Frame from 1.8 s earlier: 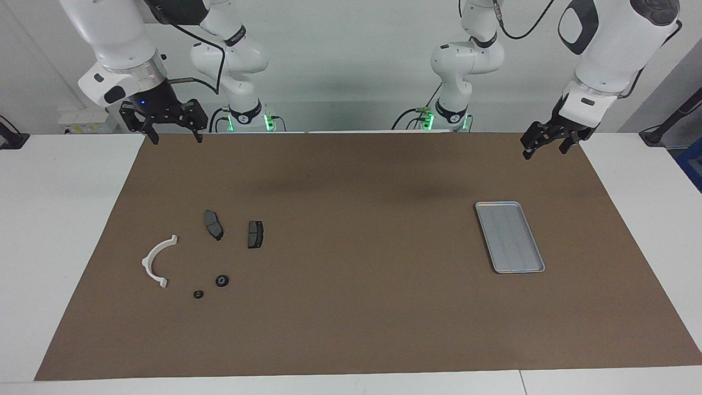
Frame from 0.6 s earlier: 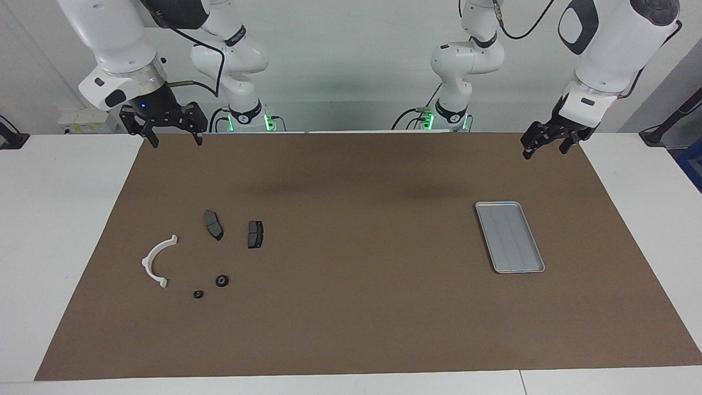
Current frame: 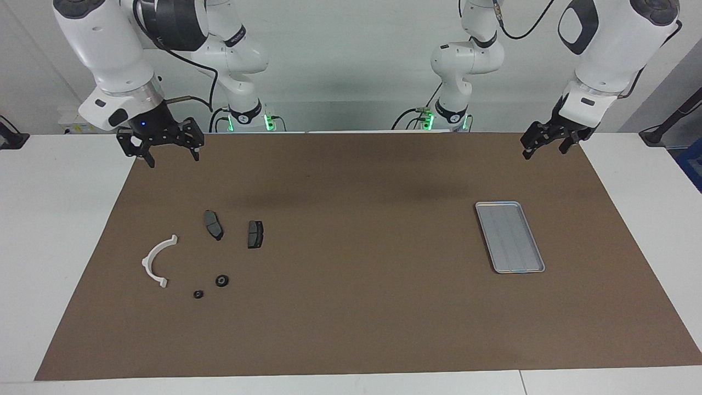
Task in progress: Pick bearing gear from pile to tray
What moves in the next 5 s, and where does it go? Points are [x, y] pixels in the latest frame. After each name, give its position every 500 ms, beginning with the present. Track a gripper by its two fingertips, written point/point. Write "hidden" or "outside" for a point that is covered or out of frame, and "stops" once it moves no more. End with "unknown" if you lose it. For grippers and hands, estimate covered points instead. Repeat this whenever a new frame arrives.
robot's right gripper: [157, 173]/[197, 167] [174, 214]/[210, 212] [189, 243]/[222, 242] [195, 272]/[228, 270] [213, 278]/[243, 276] [211, 281]/[239, 279] [202, 284]/[232, 283] [206, 284]/[233, 284] [207, 283]/[233, 283] [207, 281]/[234, 281] [212, 281]/[232, 281]

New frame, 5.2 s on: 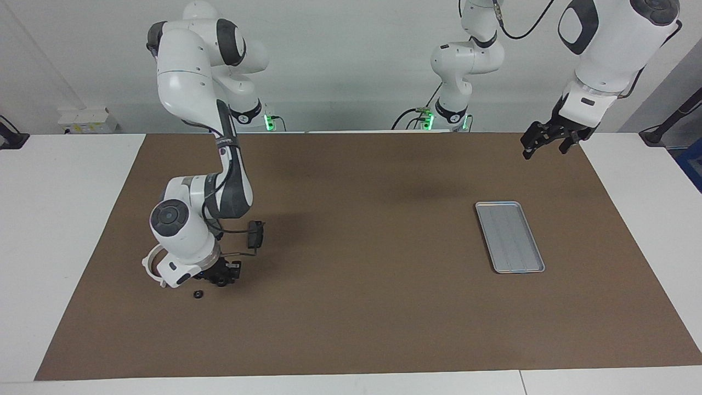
larger black bearing gear: [222, 281] [220, 276] [220, 271] [254, 230] [317, 206] [367, 191] [391, 208] [393, 221] [389, 226] stops
robot's left gripper: [529, 156]/[562, 150] [529, 156]/[562, 150] [529, 156]/[562, 150] [529, 156]/[562, 150] [529, 156]/[562, 150] [529, 156]/[562, 150] [529, 156]/[562, 150] [529, 156]/[562, 150] [529, 156]/[562, 150] [528, 156]/[562, 151] [509, 155]/[543, 152]
robot's right gripper: [215, 281]/[229, 281] [216, 281]/[228, 281] [213, 272]/[225, 272] [242, 230]/[255, 231] [320, 199]/[331, 203] [372, 188]/[383, 192] [384, 210]/[394, 215] [388, 220]/[398, 224] [385, 225]/[395, 230] [366, 216]/[391, 230] [320, 220]/[353, 229]

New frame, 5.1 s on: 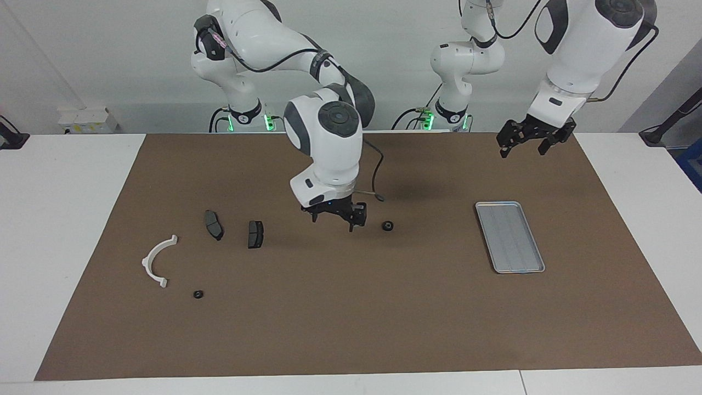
robot's left gripper: [499, 155]/[534, 152] [444, 171]/[476, 164] [380, 216]/[408, 207] [376, 227]/[402, 218] [376, 227]/[401, 219] [375, 228]/[398, 220] [376, 230]/[396, 222] [376, 230]/[397, 223] [377, 231]/[395, 225] [377, 232]/[395, 225] [383, 231]/[392, 228]
robot's right gripper: [307, 223]/[341, 231] [232, 259]/[270, 257] [189, 280]/[225, 276] [181, 279]/[215, 279] [182, 284]/[215, 285] [186, 287]/[215, 288] [182, 288]/[212, 289] [182, 291]/[211, 293] [183, 292]/[206, 294] [185, 293]/[202, 294] [193, 294]/[201, 295]

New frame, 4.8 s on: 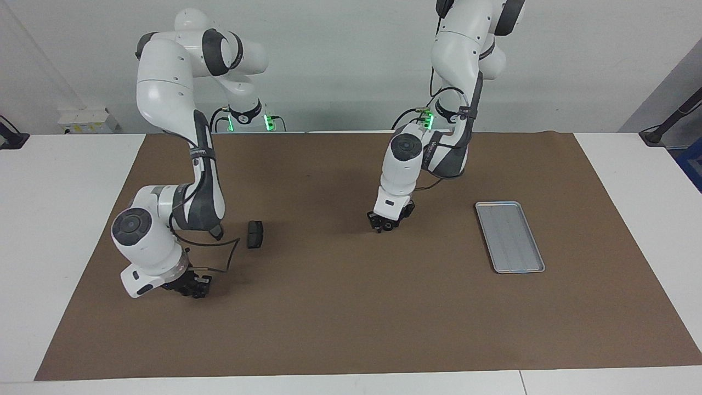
larger black bearing gear: [387, 226] [412, 225] [426, 224] [494, 219] [502, 217] stops
smaller black bearing gear: [199, 294] [198, 293] [197, 293] [256, 230] [329, 195] [367, 206] [385, 221] [384, 232] [383, 235] [378, 236] [376, 236]
robot's left gripper: [380, 232]/[394, 226] [389, 233]/[398, 229] [458, 220]/[468, 217] [499, 222]/[510, 221] [498, 220]/[508, 219] [497, 220]/[506, 218] [495, 220]/[506, 218] [491, 223]/[518, 220] [473, 228]/[499, 222] [448, 229]/[475, 222] [402, 237]/[429, 228]
robot's right gripper: [190, 293]/[202, 295] [193, 294]/[201, 295] [192, 282]/[200, 282] [248, 225]/[257, 227] [323, 192]/[331, 196] [372, 192]/[379, 196] [380, 222]/[387, 226] [379, 232]/[385, 236] [378, 233]/[385, 238] [361, 226]/[385, 242] [313, 227]/[347, 237]

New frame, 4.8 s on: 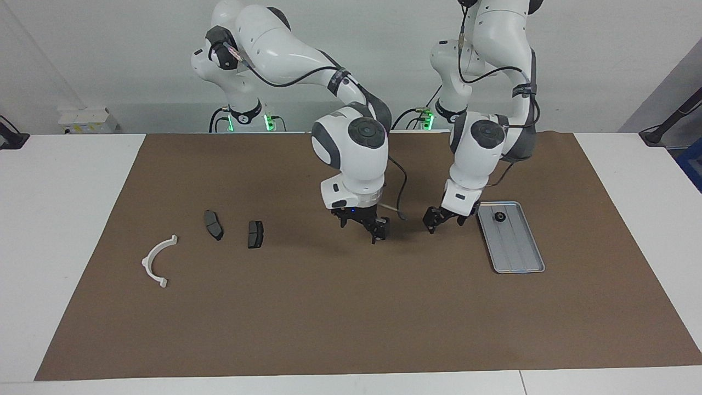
smaller black bearing gear: [376, 236] [376, 236] [376, 236] [376, 236] [376, 236] [379, 235] [467, 230] [515, 229] [511, 236] [508, 242] [508, 243]
robot's left gripper: [433, 232]/[459, 224] [377, 239]/[404, 229] [374, 239]/[395, 231] [377, 239]/[390, 233] [376, 239]/[390, 233] [381, 238]/[388, 235] [467, 232]/[474, 229] [515, 232]/[522, 230] [508, 239]/[514, 238] [506, 244]/[513, 243] [506, 245]/[512, 244]
robot's right gripper: [346, 227]/[374, 242] [260, 226]/[298, 229] [175, 231]/[219, 226] [148, 214]/[194, 209] [147, 182]/[192, 177] [147, 154]/[190, 150] [147, 146]/[189, 142] stops

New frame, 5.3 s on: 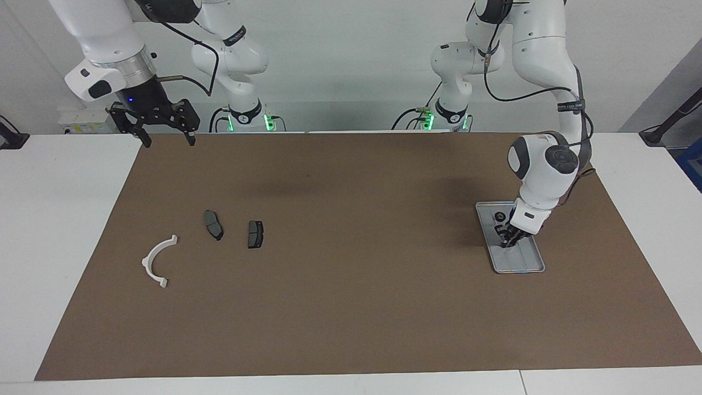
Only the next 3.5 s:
robot's left gripper: [505, 246]/[515, 244] [524, 229]/[554, 221] [544, 188]/[576, 179] [548, 170]/[581, 162] [540, 164]/[574, 157] stops

